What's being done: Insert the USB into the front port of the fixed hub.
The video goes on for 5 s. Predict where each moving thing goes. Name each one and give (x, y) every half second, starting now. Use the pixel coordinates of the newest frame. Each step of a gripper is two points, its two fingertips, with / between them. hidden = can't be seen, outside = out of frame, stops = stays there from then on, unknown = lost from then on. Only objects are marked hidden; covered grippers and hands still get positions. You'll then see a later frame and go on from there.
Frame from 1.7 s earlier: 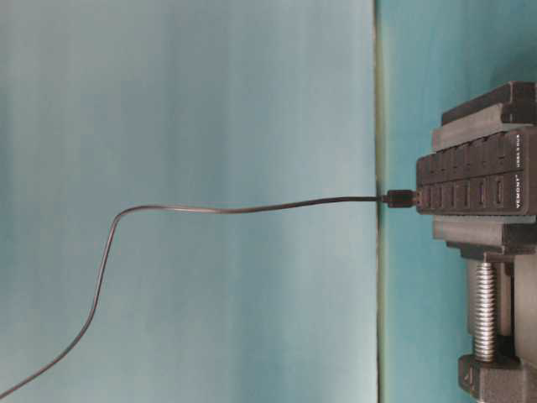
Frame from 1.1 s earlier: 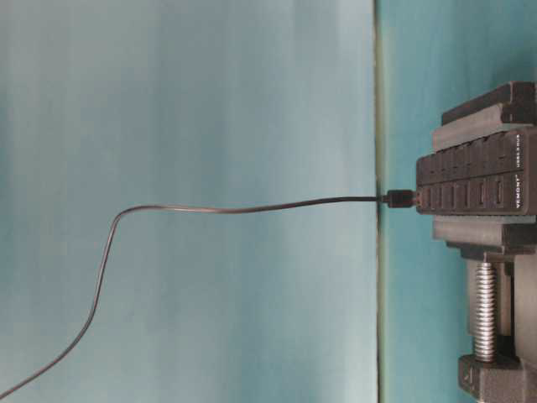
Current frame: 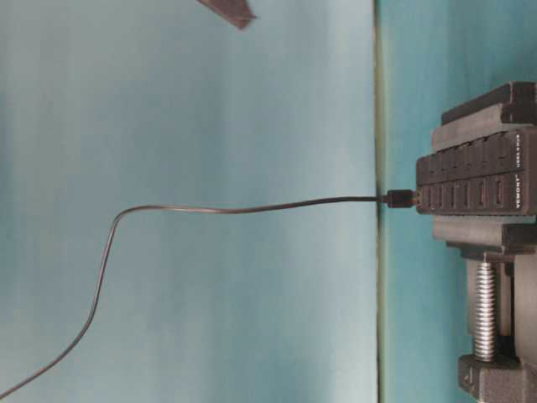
black robot gripper: (245, 26)/(249, 22) (282, 67)/(286, 62) (315, 104)/(319, 99) (333, 127)/(336, 122) (351, 150)/(354, 145) (366, 170)/(369, 165) (371, 180)/(375, 174) (383, 191)/(386, 183) (405, 203)/(405, 194) (405, 207)/(405, 197) (404, 207)/(404, 198)

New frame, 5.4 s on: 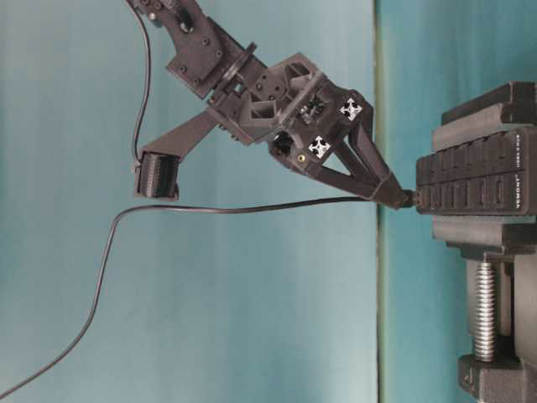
black USB plug: (404, 199) (404, 199) (404, 199) (395, 201) (385, 203) (374, 203) (362, 197) (354, 193) (363, 199) (380, 197) (398, 193)
black robot gripper: (401, 207)/(403, 198) (394, 208)/(397, 200) (387, 209)/(391, 202) (377, 212)/(381, 205) (366, 215)/(369, 207) (354, 215)/(358, 207) (341, 209)/(345, 202) (331, 206)/(335, 198) (337, 212)/(341, 204) (352, 212)/(355, 203) (367, 207)/(372, 199)

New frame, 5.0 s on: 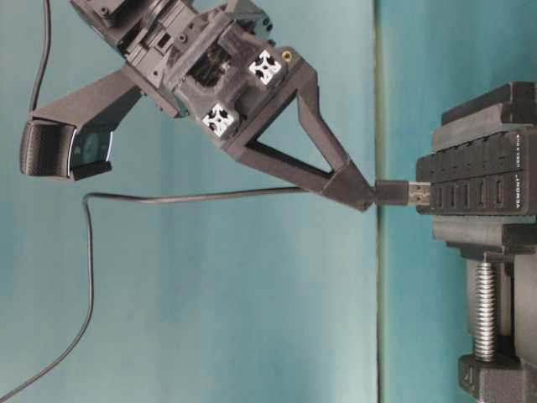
black USB plug: (398, 193) (439, 193) (451, 195) (453, 196) (456, 195) (463, 191) (466, 190) (468, 192) (475, 192) (477, 192) (482, 192)
black robot gripper: (368, 207)/(372, 199) (410, 209)/(414, 200) (424, 211)/(429, 202) (425, 212)/(430, 202) (428, 210)/(433, 201) (434, 206)/(440, 197) (438, 206)/(443, 196) (440, 208)/(445, 199) (448, 208)/(453, 198) (451, 208)/(456, 199) (460, 210)/(465, 201)

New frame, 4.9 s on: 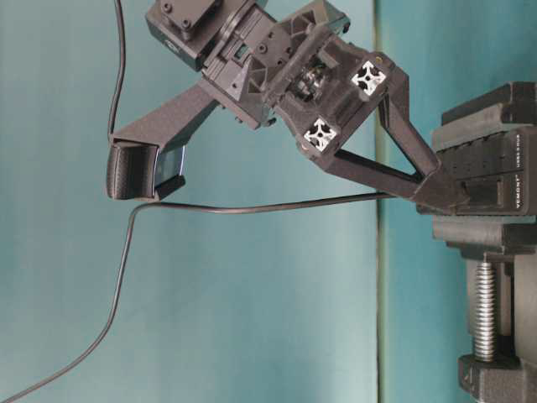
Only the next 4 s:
black robot gripper: (460, 210)/(465, 201) (460, 210)/(465, 201) (462, 210)/(467, 201) (462, 210)/(467, 201) (469, 207)/(472, 197) (502, 195)/(492, 182) (503, 193)/(490, 179) (471, 199)/(462, 187) (429, 183)/(428, 173)

